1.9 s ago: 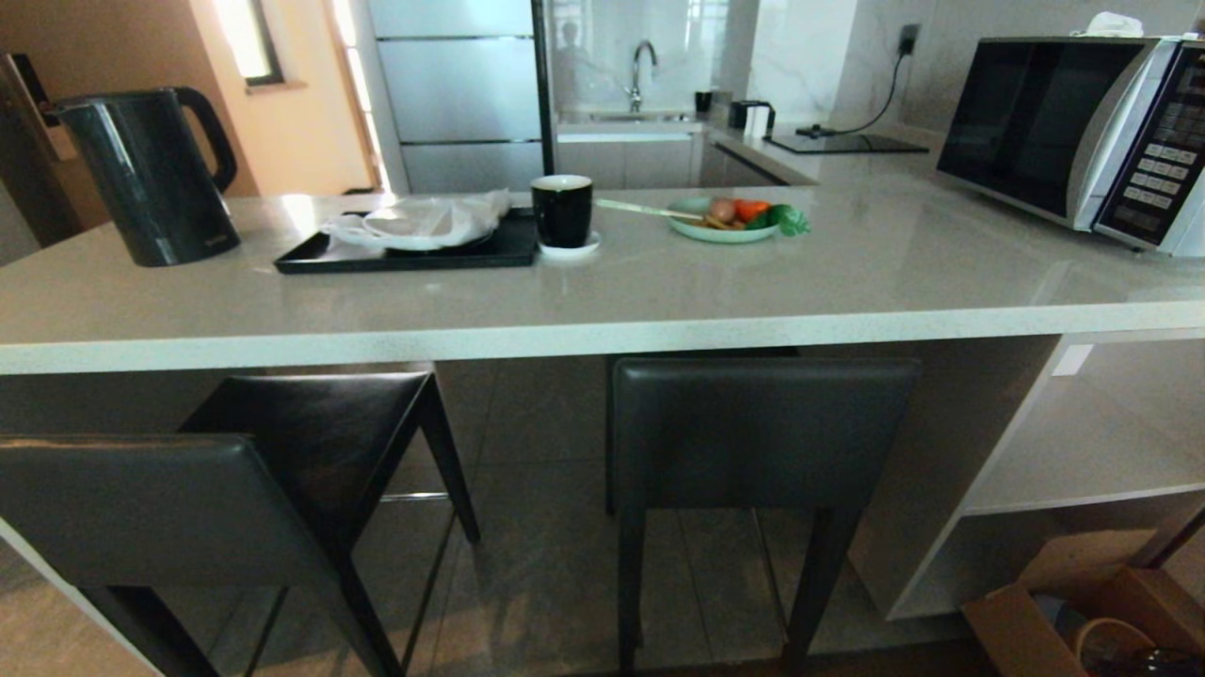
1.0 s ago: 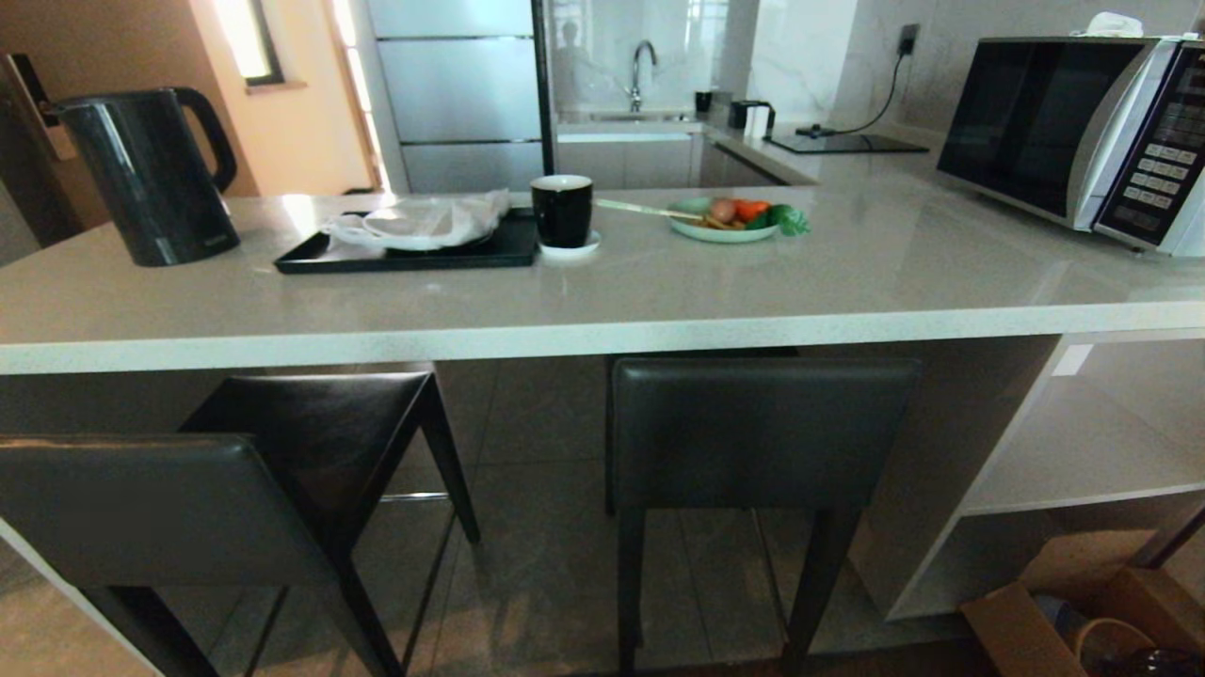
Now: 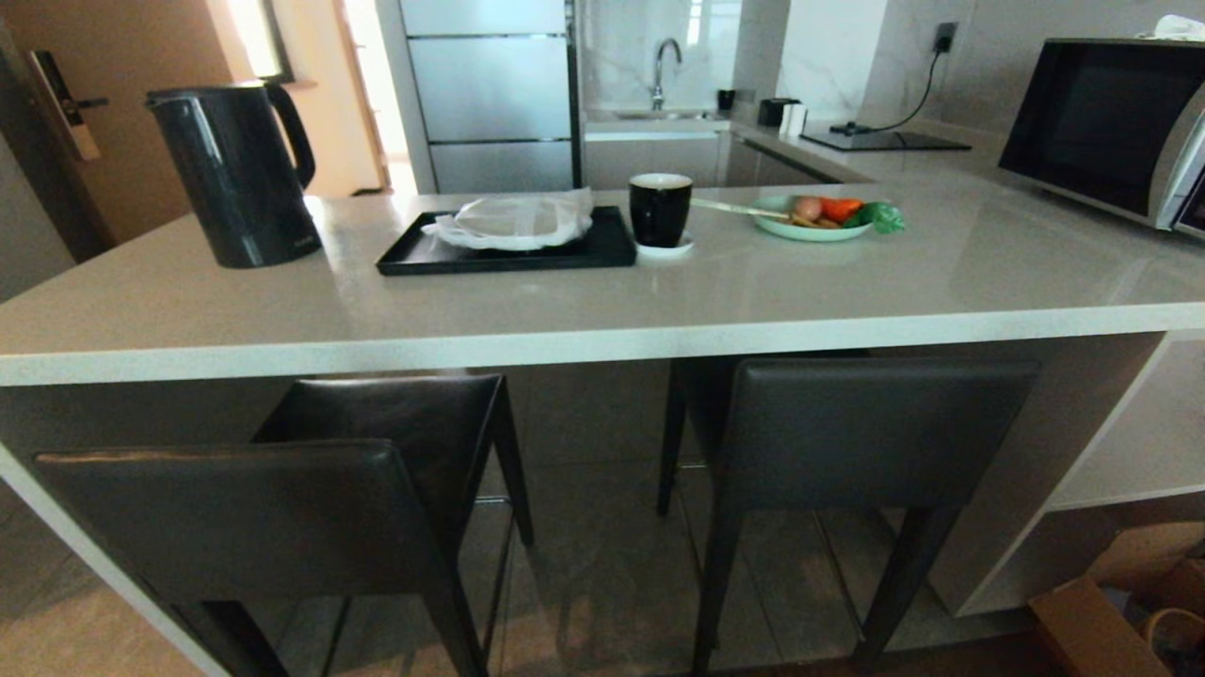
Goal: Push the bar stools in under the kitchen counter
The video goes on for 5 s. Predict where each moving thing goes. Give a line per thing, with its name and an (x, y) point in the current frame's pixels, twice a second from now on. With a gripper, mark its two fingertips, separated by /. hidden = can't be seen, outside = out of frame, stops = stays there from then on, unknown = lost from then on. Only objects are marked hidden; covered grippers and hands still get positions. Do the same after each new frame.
black leather bar stool: (305, 515) (362, 518) (431, 519) (512, 519) (539, 519) (539, 519) (539, 519) (537, 508) (529, 486) (526, 472) (525, 470)

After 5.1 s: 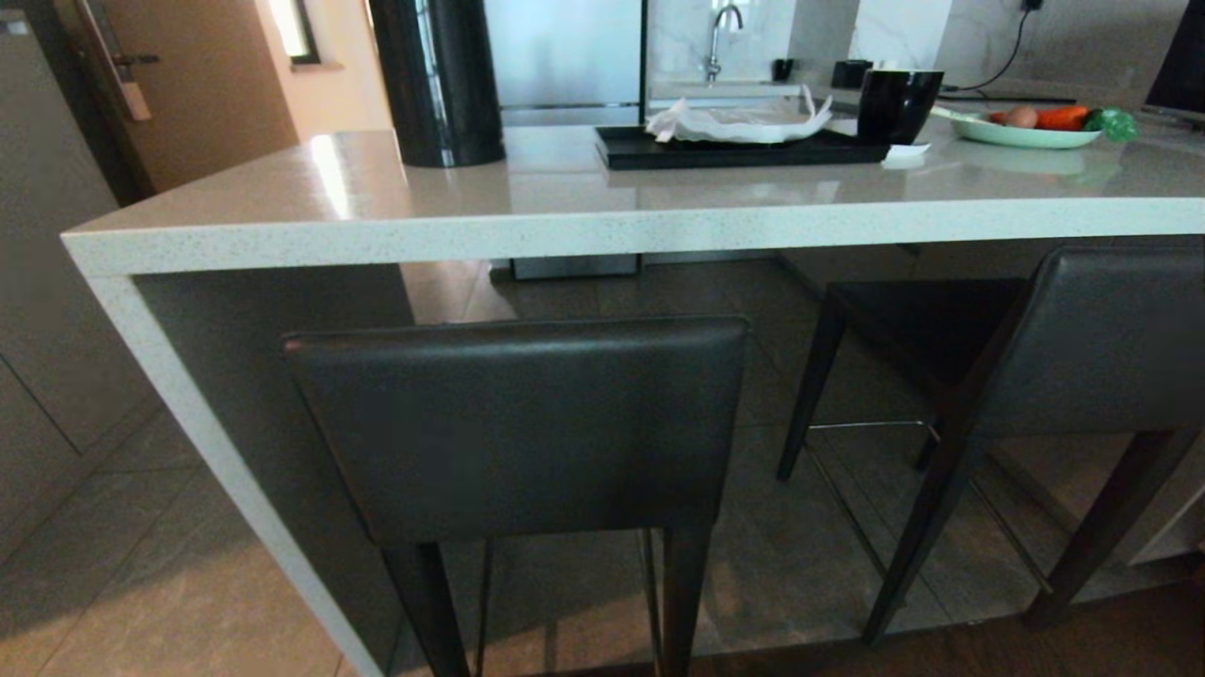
robot's left gripper: outside outside outside outside outside outside (107, 496)/(112, 496) (178, 491)/(181, 491) (186, 501)/(189, 501) (188, 501)/(192, 501) (165, 492)/(230, 496)
robot's right gripper: outside outside outside outside outside outside outside (1136, 471)/(1138, 471) (1126, 487)/(1128, 486) (1125, 488)/(1127, 487) (1096, 493)/(1159, 477)

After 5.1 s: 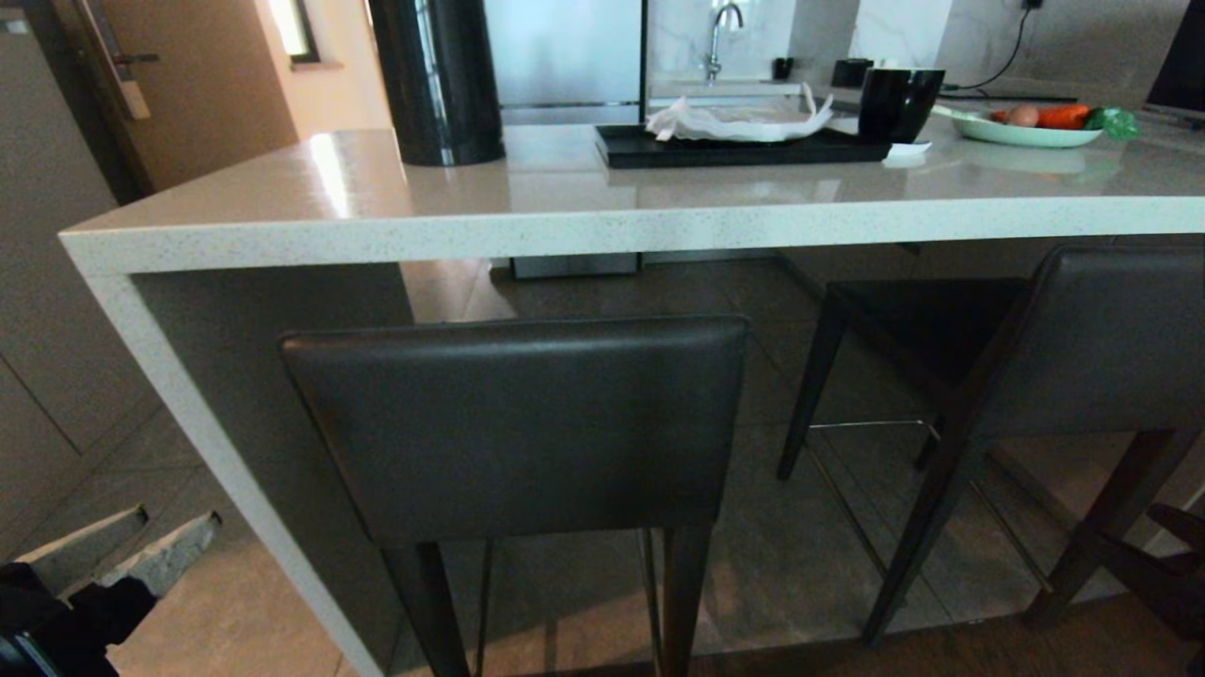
robot's left gripper: (161, 493)/(237, 497) (182, 494)/(277, 501) (243, 456)/(321, 476) (234, 464)/(276, 501) (259, 415)/(290, 462) (302, 405)/(329, 455) (322, 392)/(347, 438) (337, 380)/(361, 427) (374, 385)/(396, 436) (383, 383)/(404, 434) (379, 375)/(400, 429)
robot's right gripper: (1089, 494)/(1164, 477) (1051, 486)/(1146, 463) (945, 445)/(1011, 404) (874, 459)/(922, 405) (798, 442)/(843, 382) (774, 414)/(809, 360) (763, 409)/(790, 355) (745, 409)/(759, 347) (733, 367)/(737, 314) (700, 406)/(700, 350) (685, 429)/(681, 369)

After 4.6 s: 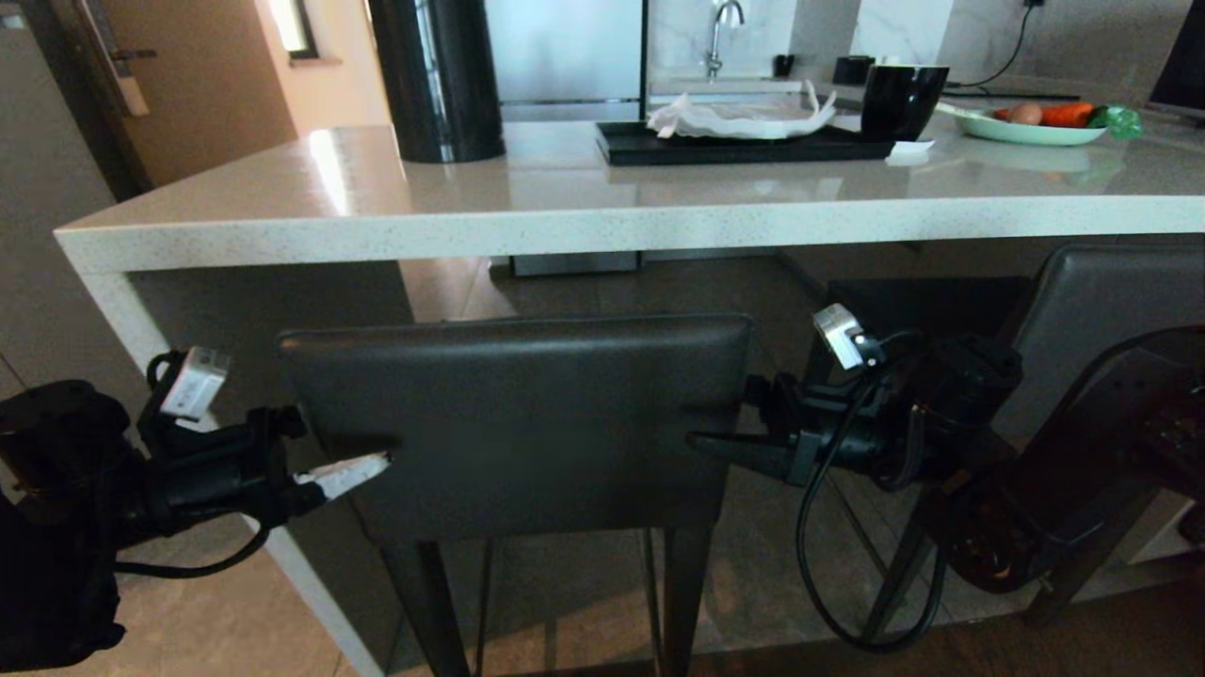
robot's left gripper: (380, 380)/(401, 431) (377, 375)/(399, 430) (381, 403)/(402, 458) (388, 398)/(407, 454) (394, 392)/(414, 448) stops
robot's right gripper: (694, 417)/(693, 358) (683, 430)/(680, 369) (681, 425)/(679, 368) (672, 423)/(670, 366) (669, 421)/(669, 364) (670, 423)/(669, 367) (667, 431)/(665, 373) stops

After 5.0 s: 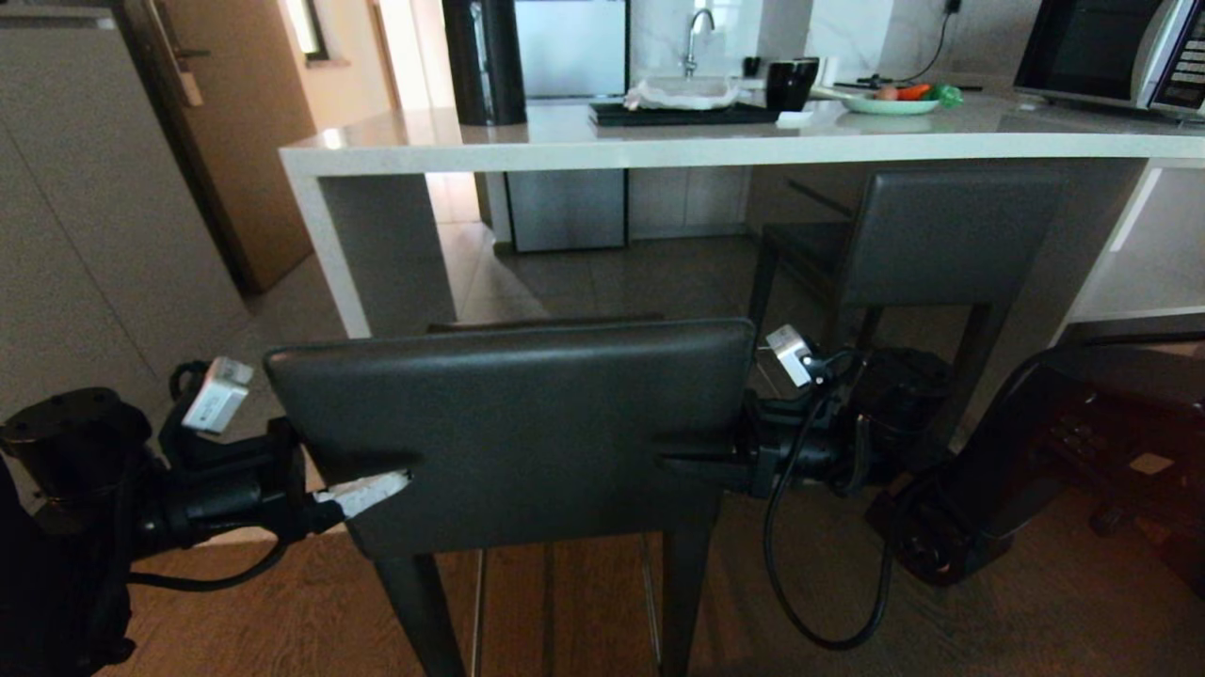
black leather bar stool: (522, 476) (522, 477) (522, 478) (525, 471) (535, 450) stops
robot's left gripper: (402, 391)/(422, 450) (387, 389)/(410, 444) (335, 412)/(362, 461) (269, 410)/(308, 456) (123, 330)/(220, 336) (25, 345)/(138, 333) outside outside outside outside outside
robot's right gripper: (664, 436)/(663, 375) (679, 427)/(678, 369) (733, 395)/(727, 342) (741, 349)/(743, 306) (765, 261)/(815, 251) (837, 245)/(902, 234) (972, 179)/(1076, 175) outside outside outside outside

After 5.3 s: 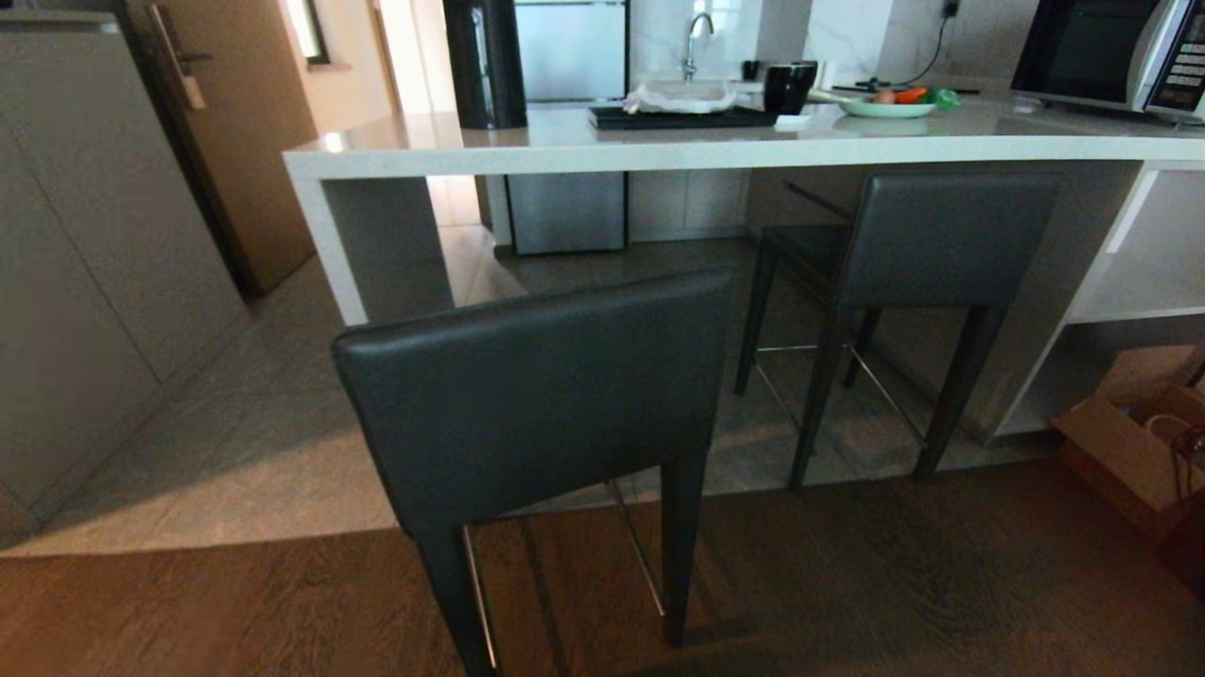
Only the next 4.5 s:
black leather bar stool: (539, 442) (539, 442) (539, 442) (539, 442) (539, 442) (539, 442) (539, 442) (539, 442) (519, 442) (481, 442)

